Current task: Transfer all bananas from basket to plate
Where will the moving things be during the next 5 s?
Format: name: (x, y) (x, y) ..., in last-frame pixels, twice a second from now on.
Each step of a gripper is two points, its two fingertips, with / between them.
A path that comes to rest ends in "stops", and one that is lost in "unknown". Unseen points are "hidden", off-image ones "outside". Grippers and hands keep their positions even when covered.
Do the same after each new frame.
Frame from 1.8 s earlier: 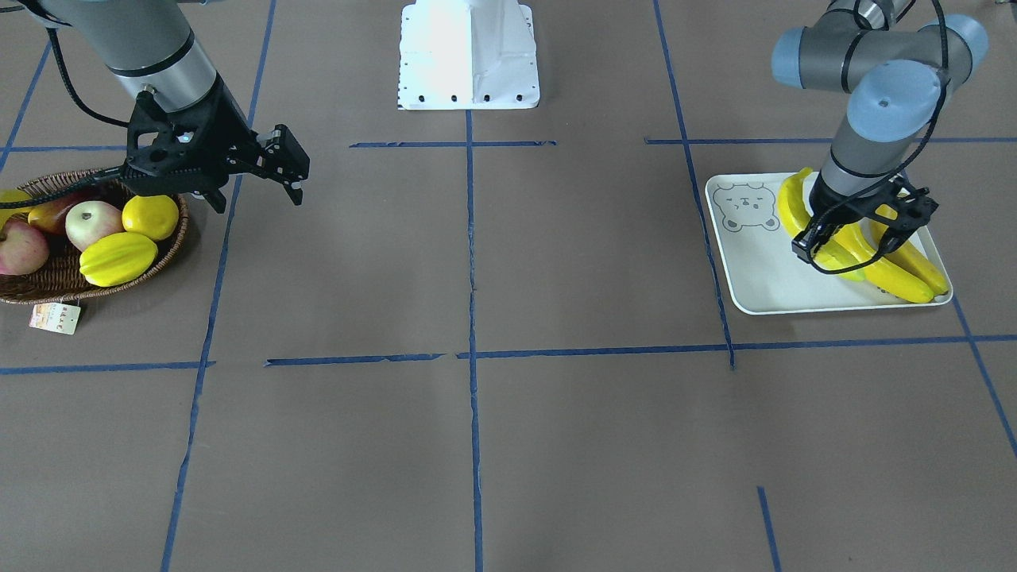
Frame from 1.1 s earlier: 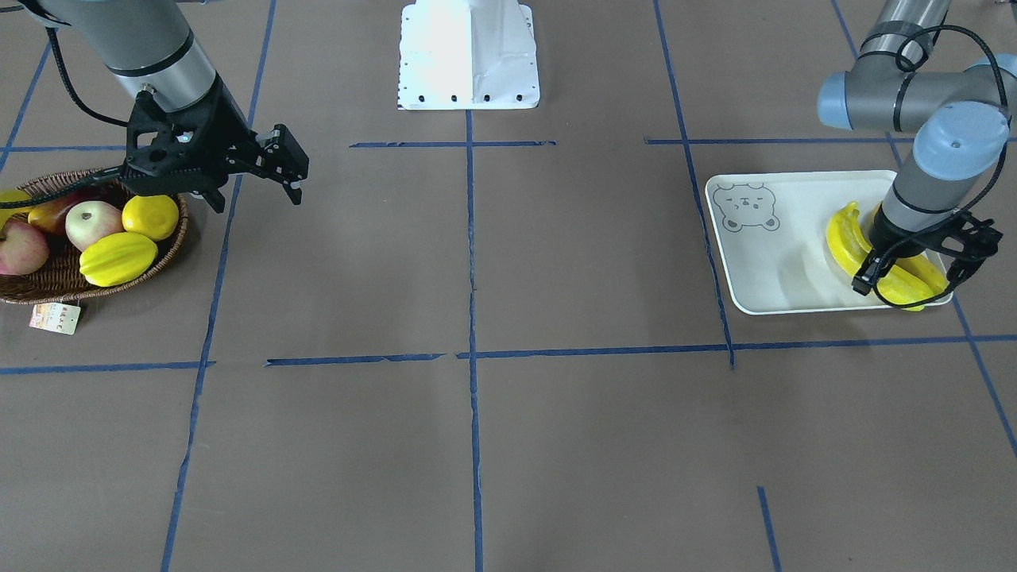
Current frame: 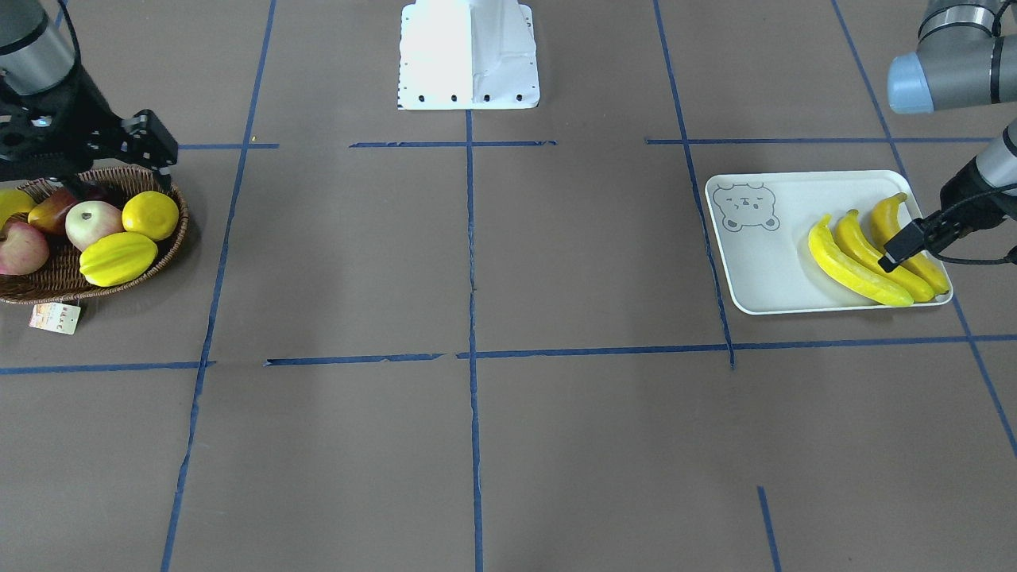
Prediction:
yellow banana: (10, 207) (10, 207) (10, 207) (10, 207) (10, 207) (10, 207) (11, 197) (14, 184) (39, 181) (152, 221) (268, 233)
robot's left gripper: (928, 251)/(883, 269) (916, 248)/(870, 262) (911, 247)/(865, 260) (910, 247)/(864, 260) (911, 247)/(865, 260) (911, 247)/(865, 260) (911, 247)/(865, 260) (909, 247)/(863, 260) (896, 250)/(849, 260) (796, 259)/(747, 264) (662, 238)/(613, 236)
robot's right gripper: (164, 186)/(86, 195) (71, 172)/outside (28, 181)/outside (20, 193)/outside (15, 205)/outside (15, 212)/outside (15, 207)/outside (8, 181)/outside (44, 180)/(18, 187) (181, 205)/(158, 213) (336, 206)/(312, 214)

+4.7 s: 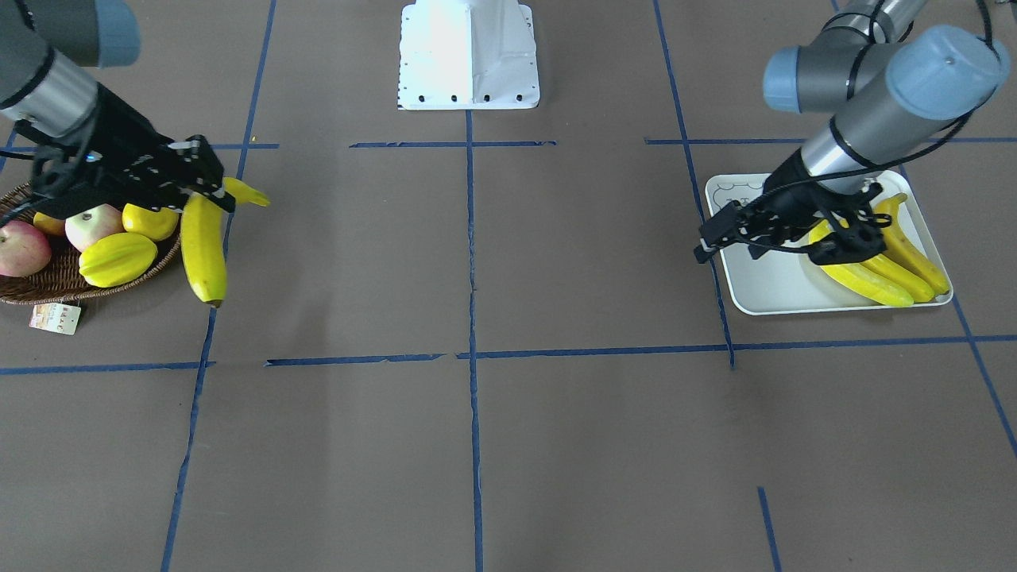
yellow banana: (205, 240) (324, 227) (438, 214) (456, 208) (475, 201) (478, 200) (495, 206) (519, 214) (571, 232) (722, 282) (779, 278)
robot's left gripper: (729, 253)/(680, 256) (621, 226)/(574, 221) (556, 212)/(507, 207) (521, 210)/(470, 204) (504, 208)/(453, 204) (484, 210)/(454, 207) (479, 209)/(452, 206) (482, 213)/(464, 212) (570, 258)/(555, 260) (737, 303)/(728, 312) (834, 286)/(829, 300)
robot's right gripper: (256, 208)/(233, 217) (394, 203)/(371, 211) (461, 186)/(439, 195) (491, 171)/(469, 180) (497, 167)/(475, 177) (497, 166)/(475, 176) (497, 166)/(475, 176) (503, 161)/(460, 181) (454, 195)/(397, 210) (366, 233)/(301, 237) (271, 241)/(197, 247)

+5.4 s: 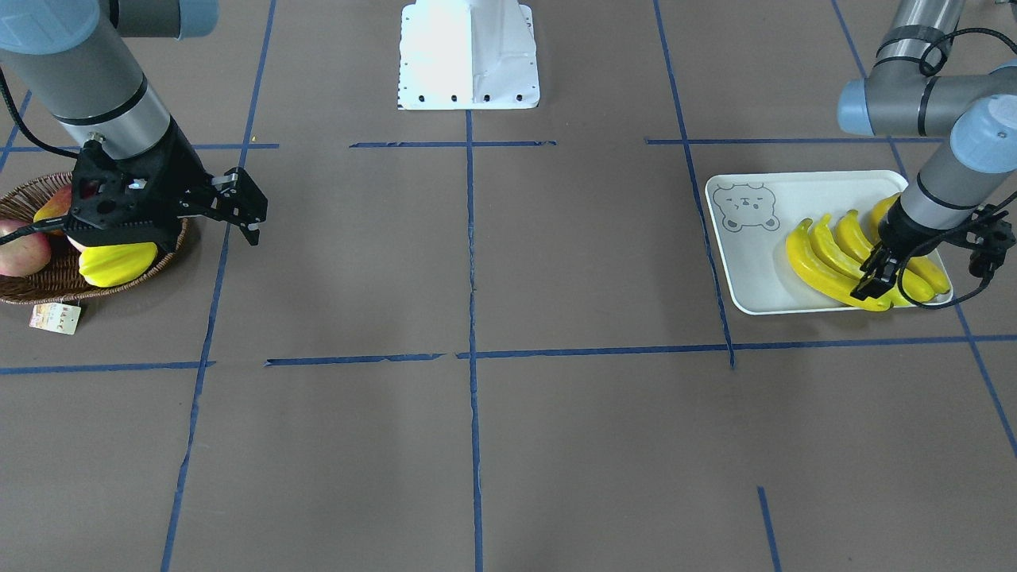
robot's left gripper: (863, 274)/(854, 297) (908, 262)/(882, 295) outside/(970, 261) outside outside outside outside stops
robot's right gripper: (256, 241)/(181, 248) (217, 245)/(138, 251) (91, 238)/(4, 251) outside outside outside outside outside outside stops

